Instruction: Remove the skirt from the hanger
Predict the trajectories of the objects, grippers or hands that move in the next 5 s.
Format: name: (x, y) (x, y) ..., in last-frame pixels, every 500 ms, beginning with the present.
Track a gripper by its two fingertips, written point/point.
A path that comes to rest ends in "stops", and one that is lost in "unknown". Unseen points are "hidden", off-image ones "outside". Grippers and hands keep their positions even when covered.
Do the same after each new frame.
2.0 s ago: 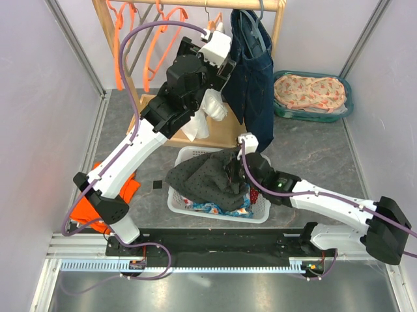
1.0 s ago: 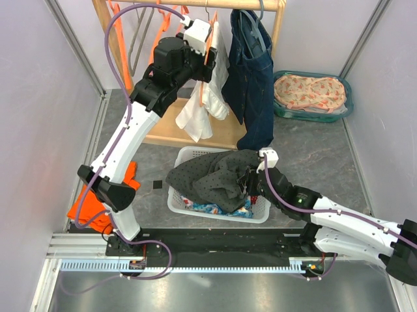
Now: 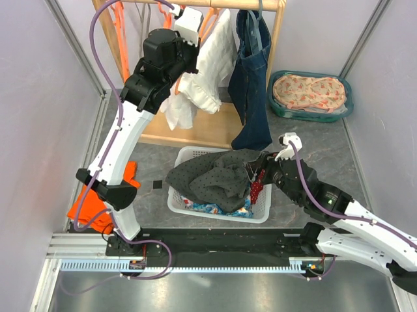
white skirt: (202, 77) (190, 87) (190, 97) (189, 104) (187, 107) (187, 106) (187, 104) (187, 103) (187, 111) (232, 131) (278, 153)
light orange hanger: (198, 44) (183, 56) (184, 65) (186, 71) (186, 72) (186, 71) (186, 70) (186, 69) (191, 73) (189, 71) (181, 63)
robot's left gripper: (197, 50)/(197, 50) (178, 65)/(178, 65) (179, 78)/(179, 78) (179, 84)/(179, 84) (178, 86)/(178, 86) (180, 84)/(180, 84) (180, 84)/(180, 84) (179, 83)/(179, 83) (180, 85)/(180, 85) (185, 77)/(185, 77) (176, 75)/(176, 75)
robot's right gripper: (243, 164)/(258, 162) (216, 136)/(233, 128) (180, 145)/(195, 130) (188, 136)/(188, 136) (226, 109)/(234, 105) (192, 157)/(213, 140) (178, 154)/(201, 138) (183, 138)/(207, 127) (199, 127)/(199, 127) (305, 83)/(305, 83) (305, 82)/(305, 82)

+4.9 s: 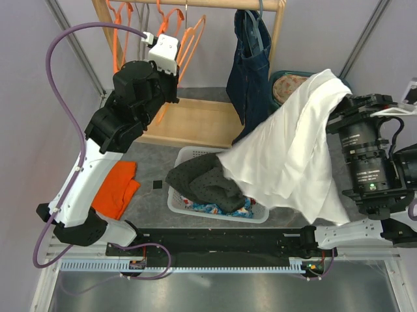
white skirt: (292, 151) (229, 161) (210, 174) (212, 178) (214, 180) (215, 179) (214, 181) (211, 185) (207, 183) stops
light orange hanger: (181, 65) (181, 55) (179, 47) (184, 45) (187, 46) (189, 51) (194, 53) (193, 47) (194, 47) (195, 50) (194, 52)
white laundry basket: (219, 185) (219, 185) (219, 185) (219, 185) (219, 185) (219, 185) (219, 185) (219, 184) (215, 180) (210, 176) (214, 177)
dark grey dotted garment: (211, 179) (211, 179) (211, 179) (211, 179) (211, 179) (211, 179) (211, 179) (211, 178) (208, 174) (204, 170) (208, 172)
robot's left gripper: (177, 75)/(177, 75) (177, 67)/(177, 67) (178, 49)/(178, 49) (183, 48)/(183, 48) (182, 51)/(182, 51) (172, 55)/(187, 61) (154, 56)/(181, 67) (172, 94)/(192, 112) (181, 110)/(198, 130) (179, 107)/(197, 127) (178, 106)/(196, 126)
robot's right gripper: (318, 79)/(318, 79) (240, 99)/(240, 99) (235, 122)/(235, 122) (233, 144)/(233, 144) (238, 140)/(238, 140) (246, 130)/(246, 130) (234, 146)/(234, 146) (230, 187)/(230, 187) (216, 192)/(216, 192) (220, 194)/(237, 196) (210, 165)/(219, 164)

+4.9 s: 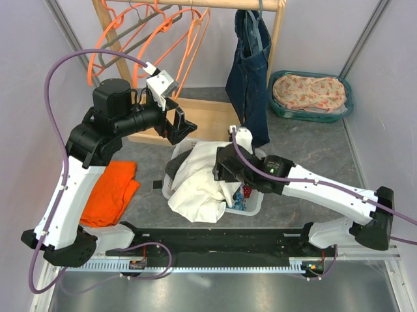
white skirt: (206, 181) (207, 181) (213, 180) stops
blue denim skirt: (250, 79) (250, 79) (250, 79) (250, 79) (250, 79) (249, 78) (246, 76) (242, 74) (245, 82) (260, 114) (265, 142)
teal hanger: (255, 36) (255, 36) (255, 36) (255, 36) (255, 36) (254, 34) (251, 34) (249, 35) (251, 46) (257, 86) (256, 117)
robot's left gripper: (179, 106)/(196, 126) (176, 102)/(195, 123) (171, 89)/(192, 111) (169, 88)/(190, 110) (167, 88)/(188, 109) (165, 89)/(187, 110) (165, 89)/(187, 110) (164, 91)/(187, 112) (162, 92)/(185, 113) (169, 84)/(190, 105) (186, 67)/(202, 81)
robot's right gripper: (215, 172)/(229, 172) (209, 168)/(210, 168) (215, 175)/(227, 174) (243, 60)/(269, 62) (248, 41)/(273, 40) (252, 30)/(272, 30) (246, 38)/(256, 38) (247, 37)/(250, 37) (255, 40)/(257, 39) (275, 103)/(277, 102) (272, 123)/(273, 121)

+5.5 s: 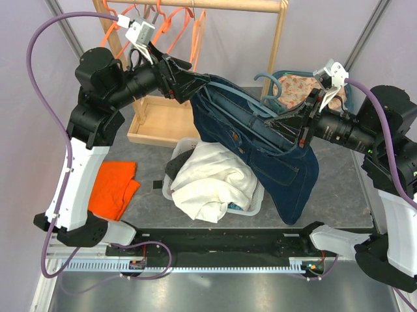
blue denim skirt: (259, 143) (257, 144) (256, 143) (239, 139) (220, 122) (220, 122) (218, 126) (220, 133) (223, 145) stops
teal hanger: (248, 114) (247, 116) (247, 116) (242, 118) (235, 107) (237, 109) (241, 118) (243, 124) (243, 131) (249, 124) (252, 122)
robot's left gripper: (192, 65)/(209, 78) (199, 70)/(206, 75) (213, 74)/(213, 74) (229, 81)/(229, 81) (236, 86)/(236, 86) (222, 75)/(238, 107) (168, 57)/(190, 102) (207, 79)/(216, 114) (210, 102)/(210, 102) (206, 105)/(206, 105) (199, 105)/(199, 105)
robot's right gripper: (266, 122)/(267, 120) (265, 123)/(266, 121) (263, 121)/(265, 119) (250, 120)/(251, 118) (242, 107)/(243, 105) (240, 106)/(241, 104) (246, 115)/(247, 113) (247, 122)/(248, 120) (248, 127)/(249, 125) (248, 123)/(257, 107) (276, 108)/(296, 90)

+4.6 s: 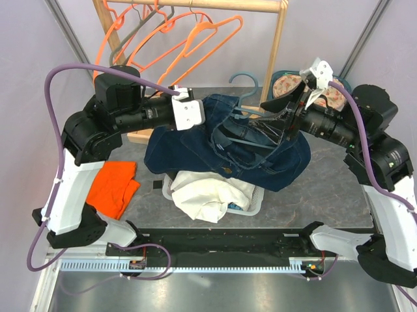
blue denim skirt: (227, 144) (225, 146) (224, 148) (212, 149) (204, 148) (226, 148) (226, 149) (212, 134) (165, 110) (202, 136) (196, 140)
light orange hanger: (198, 49) (192, 49) (195, 49) (194, 49) (196, 49) (196, 49) (196, 49) (193, 49) (183, 49) (200, 44) (184, 57)
teal hanger: (250, 123) (253, 122) (253, 122) (254, 122) (264, 125) (288, 134) (294, 136) (294, 132) (297, 127) (303, 112) (307, 105)
robot's left gripper: (205, 105)/(205, 105) (198, 105)/(198, 105) (199, 106)/(199, 106) (198, 105)/(198, 105) (204, 103)/(205, 107) (180, 93)/(189, 120) (200, 113)/(203, 125) (171, 58)/(171, 58) (187, 63)/(187, 63) (188, 69)/(188, 69) (218, 107)/(218, 107)
robot's right gripper: (250, 121)/(261, 105) (276, 107)/(296, 88) (249, 114)/(261, 93) (245, 116)/(245, 116) (263, 125)/(264, 124) (296, 130)/(297, 129) (295, 130)/(297, 129) (296, 129)/(298, 128) (306, 125)/(307, 124) (311, 107)/(313, 107) (318, 104)/(320, 104)

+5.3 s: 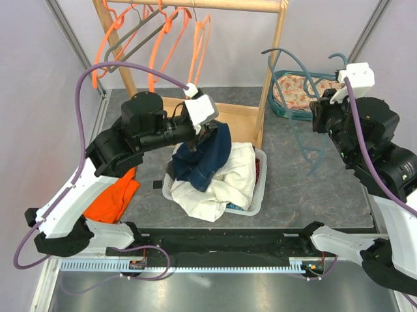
blue denim skirt: (202, 156) (212, 174) (208, 183) (205, 180) (203, 181) (202, 184) stops
light orange hanger: (198, 53) (191, 58) (196, 52) (196, 56) (196, 54) (198, 53) (203, 52) stops
teal hanger: (302, 107) (285, 103) (271, 85) (251, 73) (240, 64) (244, 56) (251, 46) (248, 43) (243, 44) (246, 44) (250, 44)
robot's left gripper: (223, 126)/(223, 126) (242, 167)/(242, 167) (211, 176)/(211, 176) (205, 172)/(211, 190) (204, 149)/(214, 172) (200, 139)/(208, 168) (199, 142)/(206, 171) (194, 148)/(201, 176) (188, 149)/(195, 178) (187, 149)/(194, 178) (188, 141)/(197, 170)
robot's right gripper: (313, 103)/(315, 103) (297, 98)/(298, 98) (285, 84)/(286, 84) (254, 72)/(255, 72) (248, 62)/(250, 62) (249, 55)/(251, 55) (258, 41)/(260, 40) (252, 32)/(254, 31) (248, 32)/(249, 32) (240, 42)/(246, 40) (247, 49)/(278, 43)

